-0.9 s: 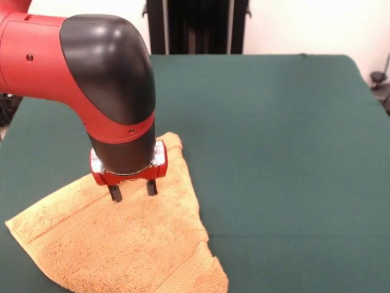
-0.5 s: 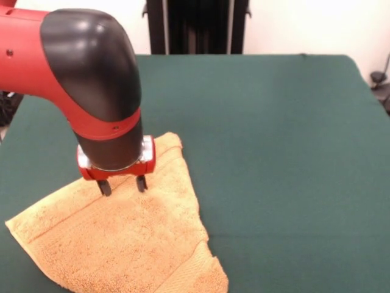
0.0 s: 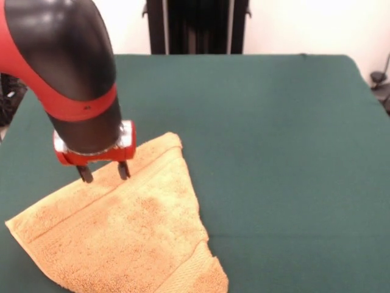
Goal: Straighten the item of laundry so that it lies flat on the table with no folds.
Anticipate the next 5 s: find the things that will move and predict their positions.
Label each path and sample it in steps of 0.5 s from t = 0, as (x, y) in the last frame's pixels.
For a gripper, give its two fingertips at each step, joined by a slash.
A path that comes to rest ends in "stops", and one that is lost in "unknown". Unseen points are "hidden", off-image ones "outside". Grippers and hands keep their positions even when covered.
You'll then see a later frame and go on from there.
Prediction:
gripper: (122, 179)/(95, 181) (107, 156)/(81, 158) (118, 146)/(92, 148) (127, 116)/(99, 119) (110, 150)/(80, 151) (116, 200)/(90, 200) (117, 209)/(90, 209) (117, 209)/(90, 209) (118, 209)/(91, 210) (121, 208)/(94, 209) (132, 191)/(106, 193)

